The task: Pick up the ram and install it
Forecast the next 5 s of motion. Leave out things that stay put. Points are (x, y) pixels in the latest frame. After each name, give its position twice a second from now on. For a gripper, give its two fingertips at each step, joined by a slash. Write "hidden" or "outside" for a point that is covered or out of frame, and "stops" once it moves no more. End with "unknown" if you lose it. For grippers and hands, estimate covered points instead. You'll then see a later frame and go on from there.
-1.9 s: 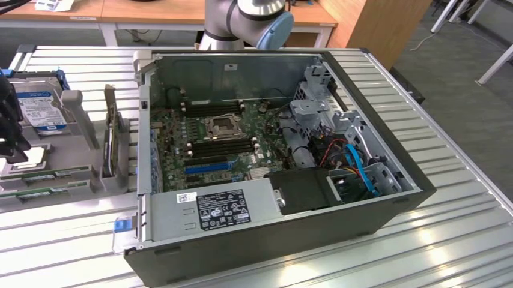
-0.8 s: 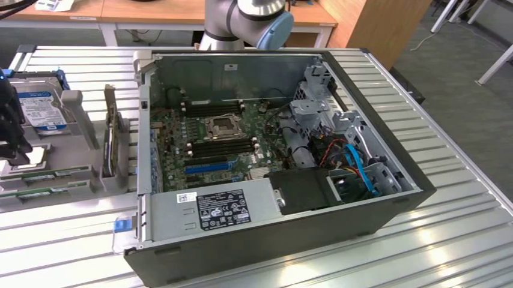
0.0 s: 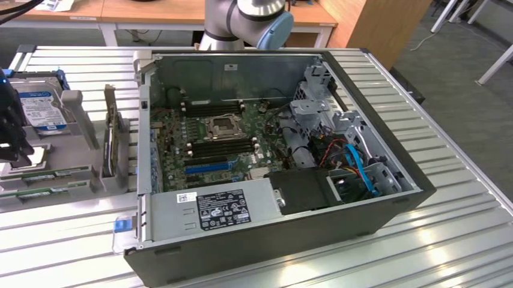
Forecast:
black robot gripper: (30, 165)/(33, 153) (31, 166)/(34, 154) (32, 167)/(35, 155) (33, 168)/(36, 156) (34, 170)/(37, 158) (35, 171)/(38, 159) (35, 172)/(38, 160) stops

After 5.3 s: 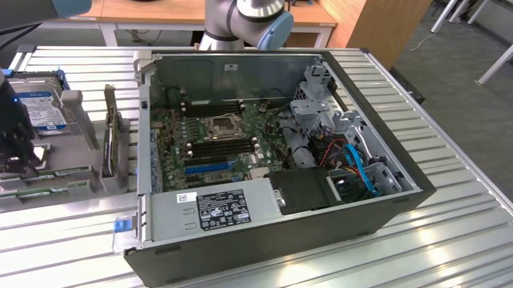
black robot gripper: (37, 176)/(40, 164) (37, 179)/(40, 167) (36, 181)/(39, 169) (36, 183)/(39, 171) (35, 185)/(38, 173) (34, 186)/(38, 174) (34, 186)/(38, 174) (36, 185)/(40, 173) (39, 185)/(42, 173) (43, 184)/(45, 172) (46, 184)/(48, 172)

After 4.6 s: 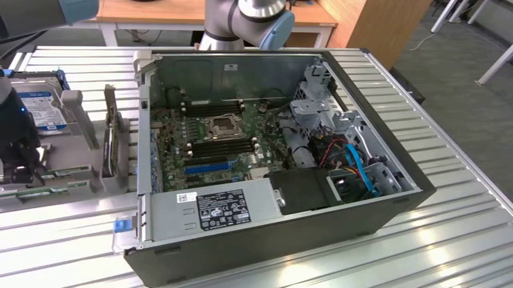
black robot gripper: (43, 184)/(46, 172) (46, 184)/(49, 172) (49, 184)/(51, 172) (51, 184)/(54, 172) (52, 184)/(54, 172) (53, 185)/(55, 173) (53, 185)/(56, 173) stops

